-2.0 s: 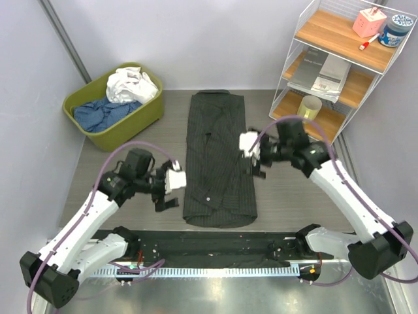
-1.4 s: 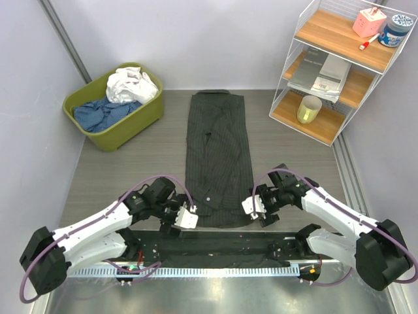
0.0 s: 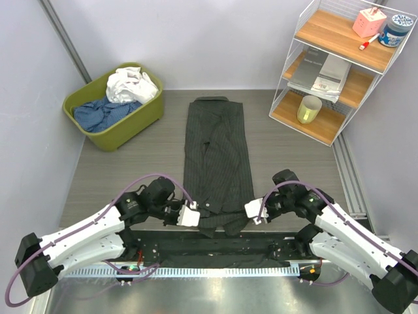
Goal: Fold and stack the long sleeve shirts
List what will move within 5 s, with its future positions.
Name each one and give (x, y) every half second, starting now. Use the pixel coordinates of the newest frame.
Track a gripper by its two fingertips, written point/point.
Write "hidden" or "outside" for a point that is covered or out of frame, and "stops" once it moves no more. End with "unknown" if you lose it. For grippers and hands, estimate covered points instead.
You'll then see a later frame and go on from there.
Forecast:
dark pinstriped shirt: (217, 167) (217, 166) (217, 158) (216, 143) (218, 141) (218, 141) (218, 141) (218, 141) (218, 141) (218, 145) (221, 147)
robot's left gripper: (190, 219)/(190, 219) (192, 219)/(191, 219) (198, 196)/(198, 196) (202, 142)/(202, 142) (197, 142)/(197, 142) (191, 132)/(194, 137) (177, 136)/(186, 141) (186, 165)/(192, 164) (188, 174)/(195, 171) (190, 180)/(191, 180) (187, 152)/(194, 152)
robot's right gripper: (254, 210)/(254, 210) (251, 207)/(251, 207) (243, 186)/(243, 186) (238, 138)/(238, 138) (239, 137)/(239, 137) (240, 137)/(243, 125) (247, 145)/(251, 142) (245, 162)/(251, 162) (243, 164)/(250, 166) (249, 174)/(249, 174) (248, 156)/(255, 156)

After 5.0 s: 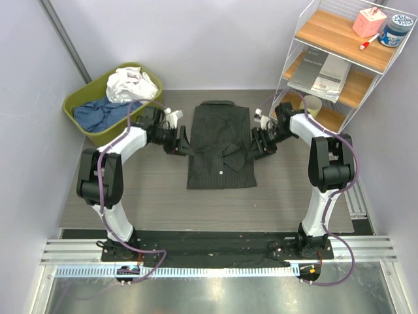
robot's left gripper: (186, 154)/(194, 154) (188, 149)/(196, 149) (192, 147)/(199, 148) (197, 150)/(202, 151) (199, 150)/(199, 151) (196, 142)/(196, 142) (192, 146)/(195, 147) (189, 132)/(198, 136) (189, 135)/(198, 139) (189, 136)/(198, 140) (195, 133)/(203, 137)
robot's right gripper: (248, 159)/(255, 159) (244, 147)/(252, 146) (239, 142)/(246, 141) (237, 143)/(242, 142) (240, 145)/(240, 145) (246, 141)/(246, 141) (245, 141)/(251, 141) (249, 152)/(254, 155) (237, 152)/(241, 156) (230, 137)/(231, 138) (229, 135)/(230, 136)

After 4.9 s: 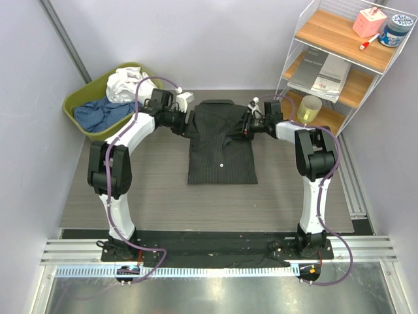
robot's left gripper: (192, 133)/(200, 137) (197, 142)/(205, 147) (201, 145)/(201, 145) (197, 144)/(197, 144) (193, 134)/(198, 139) (215, 142)/(219, 144) (218, 151)/(222, 150) (218, 150)/(223, 148) (204, 153)/(211, 150) (206, 171)/(212, 167) (204, 166)/(210, 163)
robot's right gripper: (227, 135)/(229, 137) (233, 138)/(235, 139) (225, 146)/(226, 147) (226, 145)/(228, 145) (229, 146)/(232, 146) (231, 144)/(234, 145) (233, 139)/(237, 141) (213, 160)/(216, 161) (223, 165)/(225, 168) (223, 165)/(225, 168) (225, 148)/(227, 151)

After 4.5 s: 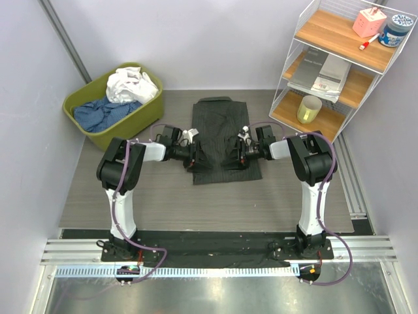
robot's left gripper: (206, 171)/(212, 167) (204, 166)/(210, 163) (207, 141)/(213, 140) (212, 134)/(217, 136) (217, 139)/(221, 142) (222, 140)/(222, 140) (219, 136)/(220, 137) (219, 134)/(222, 136) (222, 141)/(223, 142) (217, 144)/(217, 144) (217, 138)/(218, 139)
robot's right gripper: (223, 165)/(225, 168) (225, 148)/(227, 151) (230, 147)/(230, 147) (230, 148)/(231, 148) (227, 147)/(228, 147) (227, 146)/(227, 147) (227, 147)/(227, 148) (226, 145)/(227, 146) (226, 146)/(227, 146) (227, 146)/(228, 147) (223, 143)/(224, 144)

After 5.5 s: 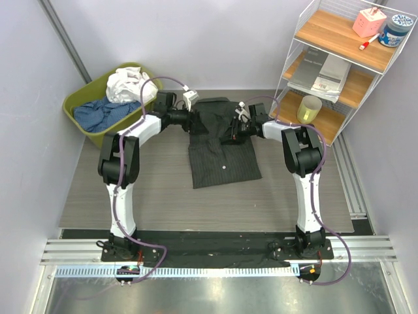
dark pinstriped shirt: (222, 144) (222, 143) (222, 143) (219, 159) (219, 160) (219, 160) (219, 160) (220, 158) stops
robot's left gripper: (204, 126)/(210, 132) (201, 145)/(208, 147) (204, 155)/(211, 153) (193, 167)/(200, 167) (182, 151)/(191, 153) (181, 155)/(190, 157) (184, 158)/(192, 159) (192, 154)/(192, 154) (191, 154)/(191, 154) (183, 152)/(190, 154) (192, 177)/(196, 190)
robot's right gripper: (220, 142)/(221, 143) (225, 138)/(228, 139) (233, 158)/(235, 159) (236, 165)/(239, 167) (245, 153)/(252, 154) (245, 157)/(251, 157) (245, 159)/(246, 159) (249, 157)/(249, 157) (251, 157)/(251, 157) (249, 155)/(253, 155) (227, 150)/(230, 149)

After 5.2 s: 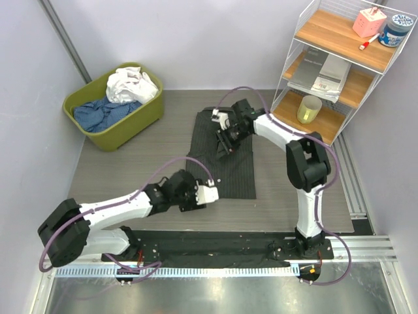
dark pinstriped shirt: (221, 155) (221, 155) (220, 161) (219, 188) (219, 187) (219, 182) (218, 182) (217, 187) (217, 195) stops
robot's left gripper: (194, 190)/(196, 202) (208, 190)/(208, 199) (208, 197)/(208, 197) (207, 223)/(207, 223) (213, 193)/(213, 193) (209, 166)/(209, 166) (201, 161)/(205, 170) (199, 179)/(200, 182) (199, 182)/(201, 191) (211, 173)/(214, 183) (215, 180)/(215, 181)
robot's right gripper: (217, 159)/(220, 157) (218, 166)/(221, 165) (215, 171)/(219, 170) (215, 139)/(219, 136) (222, 155)/(224, 153) (222, 159)/(223, 158) (221, 156)/(223, 154) (225, 165)/(227, 164) (228, 167)/(231, 165) (220, 155)/(221, 154) (219, 164)/(220, 164)

